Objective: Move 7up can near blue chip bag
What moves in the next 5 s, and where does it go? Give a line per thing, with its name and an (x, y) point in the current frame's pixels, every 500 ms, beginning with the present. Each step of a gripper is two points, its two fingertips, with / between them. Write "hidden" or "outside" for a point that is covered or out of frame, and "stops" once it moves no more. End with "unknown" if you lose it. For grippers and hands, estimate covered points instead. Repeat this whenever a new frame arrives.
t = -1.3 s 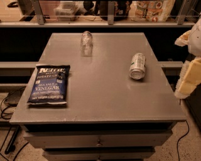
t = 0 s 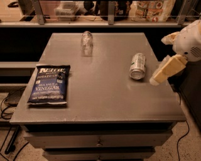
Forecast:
silver 7up can: (138, 66) (138, 66) (138, 66) (138, 66) (138, 66) (137, 66) (137, 66) (137, 65) (136, 64) (130, 57) (123, 54)
robot gripper with yellow fingers: (153, 82)/(162, 41) (150, 81)/(161, 40) (143, 77)/(155, 39) (136, 74)/(148, 39) (133, 75)/(145, 42) (132, 76)/(143, 46) (131, 76)/(141, 48) (130, 76)/(139, 50) (129, 74)/(137, 50) (124, 67)/(130, 43) (118, 64)/(122, 38)

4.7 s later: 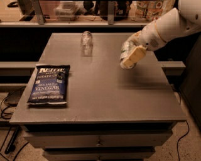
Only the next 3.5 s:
silver 7up can: (128, 55) (121, 53) (113, 52) (103, 54) (88, 64) (80, 75) (80, 81) (82, 84)
robot gripper with yellow fingers: (122, 64)/(128, 40) (115, 64)/(120, 38) (109, 64)/(112, 35) (99, 67)/(102, 36) (85, 76)/(87, 47) (77, 86)/(78, 58) (72, 92)/(74, 62) (70, 96)/(73, 63)

